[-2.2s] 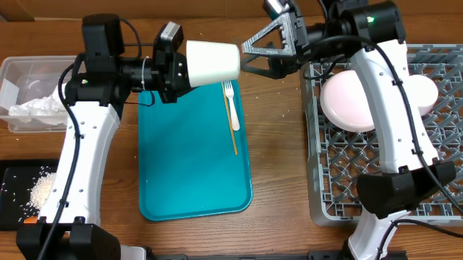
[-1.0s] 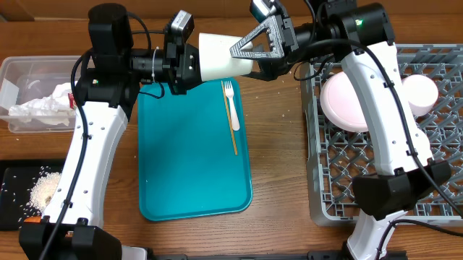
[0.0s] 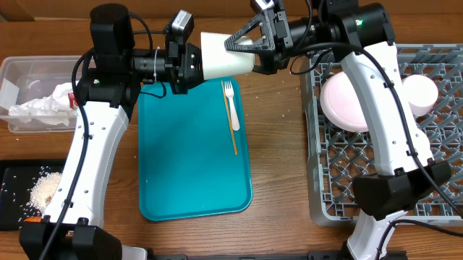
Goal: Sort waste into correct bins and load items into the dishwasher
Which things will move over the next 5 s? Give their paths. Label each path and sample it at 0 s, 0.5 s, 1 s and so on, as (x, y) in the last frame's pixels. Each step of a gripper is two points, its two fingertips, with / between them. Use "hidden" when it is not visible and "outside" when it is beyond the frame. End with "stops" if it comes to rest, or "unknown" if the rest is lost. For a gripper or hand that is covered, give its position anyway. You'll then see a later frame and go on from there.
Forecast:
white cup: (227, 56) (221, 56) (225, 56) (226, 52) (225, 48) (224, 47) (225, 48) (225, 47) (225, 44) (248, 29) (329, 23)
robot's left gripper: (226, 66)/(226, 66) (226, 67)/(226, 64) (226, 65)/(226, 65) (226, 61)/(226, 61) (226, 57)/(226, 57) (225, 56)/(225, 56) (225, 57)/(225, 57) (225, 56)/(225, 56) (225, 60)/(225, 52) (222, 58)/(223, 48) (200, 96)/(216, 68)
robot's right gripper: (227, 50)/(230, 65) (228, 51)/(230, 66) (228, 51)/(230, 66) (228, 51)/(230, 66) (228, 51)/(230, 66) (227, 46)/(228, 60) (226, 43)/(228, 58) (226, 44)/(229, 61) (225, 44)/(228, 59) (255, 22)/(259, 39) (322, 6)/(325, 25)

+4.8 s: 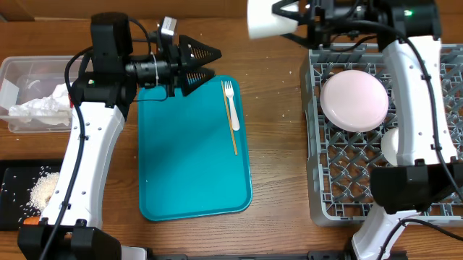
white cup: (272, 16) (414, 32) hidden hidden (450, 128) stops
robot's left gripper: (214, 72)/(219, 53) (160, 126)/(188, 102) (145, 128)/(176, 105) (145, 128)/(175, 105) (142, 128)/(173, 105) (122, 134)/(152, 108) (96, 144)/(122, 114) stops
robot's right gripper: (277, 12)/(280, 29) (426, 30)/(432, 51) outside outside (446, 69)/(462, 105) (289, 71)/(323, 76) (217, 100)/(245, 98) (203, 111)/(229, 107) (202, 105)/(227, 102) (205, 109)/(228, 106) (217, 111)/(226, 109)

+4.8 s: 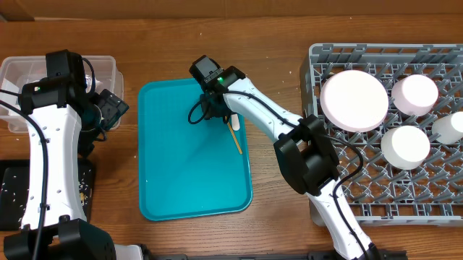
wooden chopstick: (226, 120) (222, 125) (264, 100) (317, 89) hidden hidden hidden hidden hidden hidden hidden
white plastic fork: (233, 105) (233, 105) (233, 105) (233, 105) (233, 105) (233, 105) (233, 105) (230, 106) (225, 108) (220, 112) (251, 88)
robot's right gripper: (211, 112)/(228, 109) (219, 113)/(220, 112) (230, 97)/(230, 97) (323, 79)/(323, 79) (326, 84)/(334, 84) (257, 81)/(289, 83) (207, 97)/(238, 94) (206, 104)/(237, 102) (209, 111)/(227, 110) (218, 114)/(223, 113) (219, 107)/(222, 107)

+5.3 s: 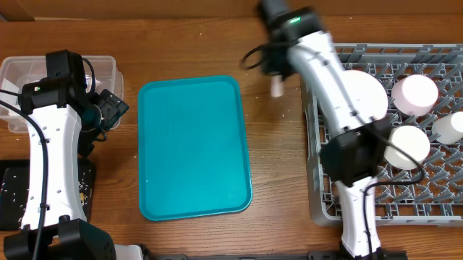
white plastic fork: (276, 69) (328, 68) hidden hidden hidden hidden hidden hidden hidden hidden hidden
robot's right gripper: (284, 70)/(287, 70) (323, 74)/(330, 74) (317, 76)/(336, 79) (315, 118)/(341, 124) (306, 155)/(347, 166) (291, 128)/(328, 129) (300, 160)/(332, 142) (301, 162)/(337, 141) (320, 151)/(359, 142) stops

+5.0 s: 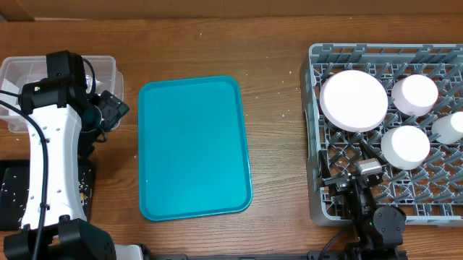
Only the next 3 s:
robot's left gripper: (94, 146)/(120, 116) (121, 106)/(161, 96) (124, 141)/(163, 141) (126, 150)/(165, 151) (121, 152)/(161, 153) stops

